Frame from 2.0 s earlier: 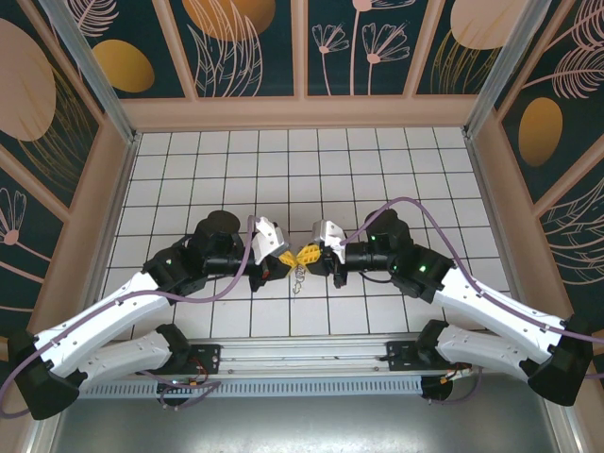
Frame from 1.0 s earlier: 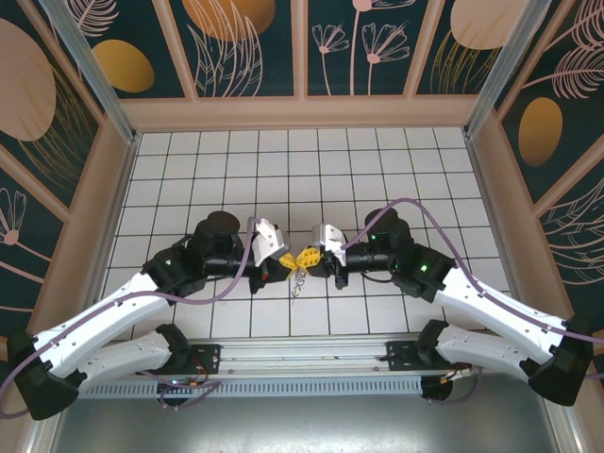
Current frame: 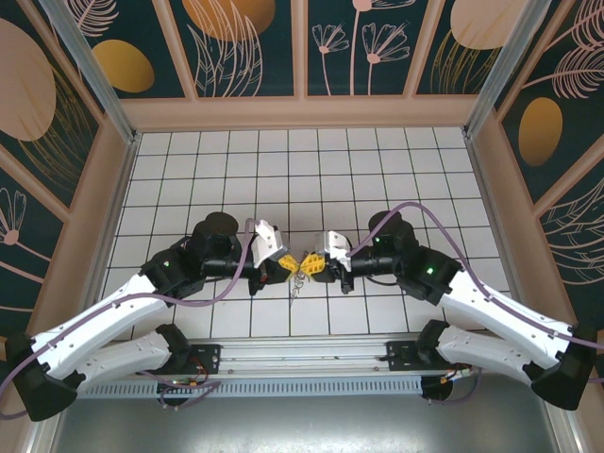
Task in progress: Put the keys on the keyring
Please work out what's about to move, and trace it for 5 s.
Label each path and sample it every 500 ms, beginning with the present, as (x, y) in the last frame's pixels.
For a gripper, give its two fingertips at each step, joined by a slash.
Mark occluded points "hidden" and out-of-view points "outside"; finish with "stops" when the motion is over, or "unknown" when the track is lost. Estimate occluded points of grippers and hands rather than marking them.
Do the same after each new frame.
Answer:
metal keyring holder with rings: (298, 277) (301, 273) (300, 271) (299, 271) (297, 270) (297, 269) (300, 268) (301, 261) (301, 259) (304, 257) (301, 253)
robot's left gripper: (298, 267)/(298, 267) (298, 264)/(298, 264) (297, 263)/(297, 263) (298, 263)/(298, 263) (297, 263)/(297, 263) (298, 262)/(298, 262) (297, 253)/(299, 263) (294, 237)/(298, 247) (298, 238)/(302, 247) (301, 245)/(301, 245) (303, 243)/(303, 243)
robot's right gripper: (302, 270)/(302, 269) (309, 266)/(309, 265) (310, 268)/(311, 260) (308, 265)/(310, 252) (304, 266)/(305, 254) (302, 262)/(302, 259) (303, 255)/(303, 254) (308, 245)/(308, 244) (306, 246)/(306, 245) (305, 245)/(306, 243) (306, 243)/(308, 240)

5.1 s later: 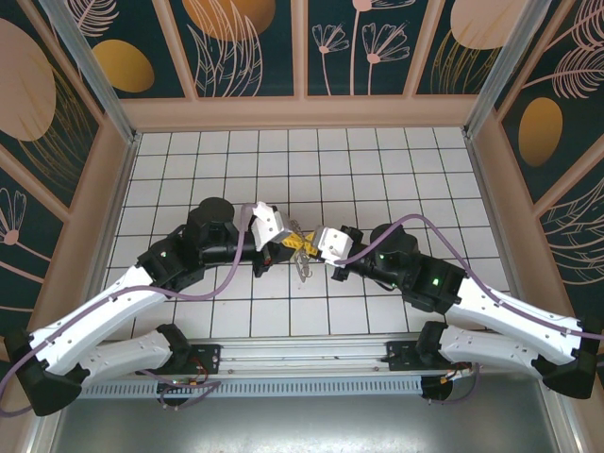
metal keyring holder with rings: (300, 252) (301, 256) (299, 247) (303, 246) (304, 246) (303, 246) (301, 246) (306, 243) (308, 241) (305, 241) (304, 239)
robot's left gripper: (302, 243)/(302, 243) (303, 245)/(303, 246) (301, 236)/(303, 239) (304, 237)/(304, 237) (305, 235)/(305, 235) stops
robot's right gripper: (306, 243)/(307, 240) (305, 242)/(306, 241) (305, 235)/(306, 234) (308, 238)/(309, 235) (306, 235)/(309, 228) (308, 234)/(310, 229) (307, 233)/(307, 232) stops

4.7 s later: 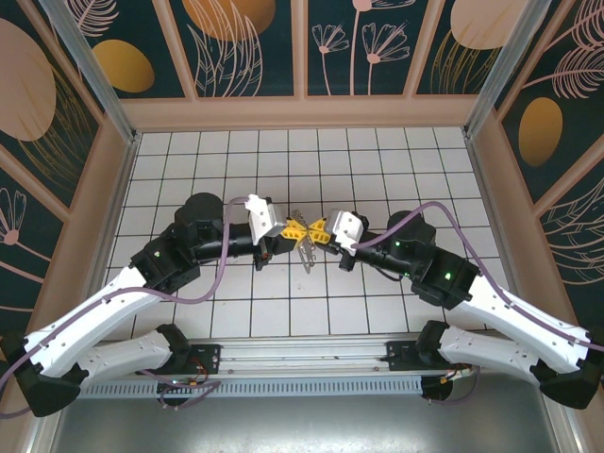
metal keyring holder with rings: (304, 242) (304, 238) (310, 238) (308, 238) (307, 238) (307, 238) (311, 238) (311, 231) (307, 234) stops
robot's right gripper: (310, 231)/(310, 229) (309, 226)/(309, 225) (312, 228)/(312, 227) (311, 229)/(313, 223) (309, 226)/(309, 226) (311, 223)/(311, 223) (313, 227)/(314, 226) (316, 235)/(320, 224) stops

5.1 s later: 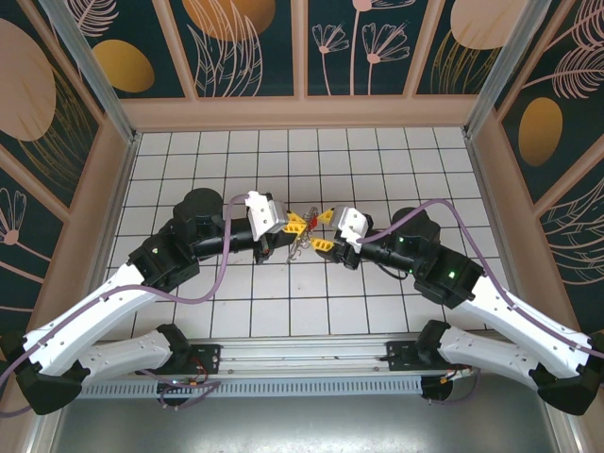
key with red tag: (313, 223) (312, 229) (311, 233) (314, 237) (315, 241) (314, 242) (313, 239) (311, 233) (312, 231) (312, 230) hidden
robot's right gripper: (311, 238)/(318, 220) (313, 234)/(313, 232) (309, 237)/(309, 236) (315, 241)/(319, 229) (325, 227)/(329, 219) (314, 232)/(319, 219) (316, 232)/(320, 218) (308, 240)/(309, 230) (310, 232)/(310, 231) (312, 232)/(312, 231) (313, 237)/(313, 236)

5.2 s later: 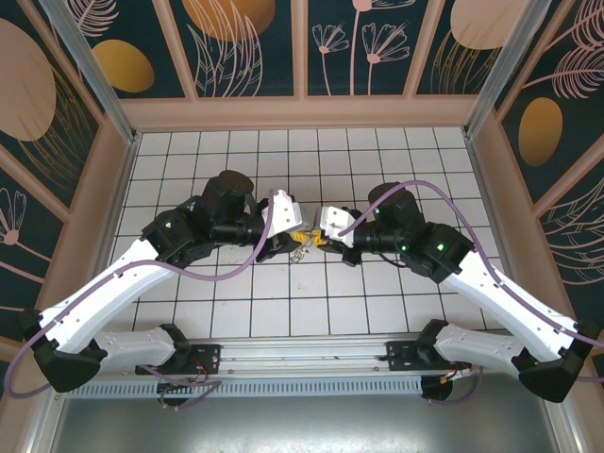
metal keyring holder with rings: (306, 240) (307, 239) (308, 243) (312, 247) (317, 248) (318, 246) (316, 246) (314, 245) (311, 248) (307, 255) (303, 264)
key with red tag: hidden hidden hidden (320, 240) (324, 248) (325, 245) (324, 241) (322, 237) (318, 241) (315, 250) (310, 256)
robot's left gripper: (305, 230)/(306, 237) (307, 231)/(308, 239) (309, 234)/(309, 234) (313, 233)/(313, 233) (316, 232)/(316, 232) (316, 231)/(316, 231) (313, 233)/(313, 233) (313, 231)/(313, 231) (309, 234)/(309, 234) (307, 240)/(307, 240) (303, 245)/(303, 245)
robot's right gripper: (313, 238)/(313, 237) (312, 240)/(312, 239) (315, 238)/(315, 236) (320, 239)/(320, 237) (318, 238)/(318, 236) (326, 232)/(327, 231) (320, 235)/(320, 234) (323, 235)/(324, 234) (321, 240)/(321, 239) (318, 251)/(318, 250) (310, 260)/(310, 259)

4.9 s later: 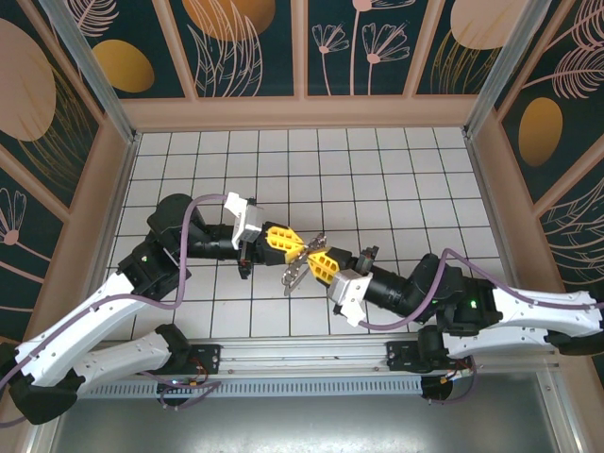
metal keyring holder with rings: (302, 263) (305, 265) (307, 266) (309, 264) (305, 251) (297, 222) (323, 179) (311, 194) (307, 196) (308, 204) (310, 220)
key with red tag: (309, 256) (314, 257) (320, 258) (324, 256) (320, 236) (310, 197) (339, 194) (327, 193) (319, 197) (320, 212) (327, 226)
robot's left gripper: (303, 244)/(303, 244) (303, 247)/(303, 247) (302, 241)/(302, 241) (303, 234)/(303, 234) (303, 232)/(303, 232) (292, 235)/(293, 238) (280, 225)/(286, 232) (279, 222)/(286, 228) (277, 220)/(285, 226) (277, 221)/(285, 227) (284, 225)/(291, 230)
robot's right gripper: (310, 259)/(310, 258) (315, 261)/(316, 261) (327, 265)/(328, 265) (328, 261)/(328, 260) (324, 247)/(325, 246) (312, 198)/(312, 197) (322, 167)/(322, 167) (318, 178)/(319, 178) (310, 182)/(311, 182) (309, 197)/(310, 197) (324, 219)/(324, 219)

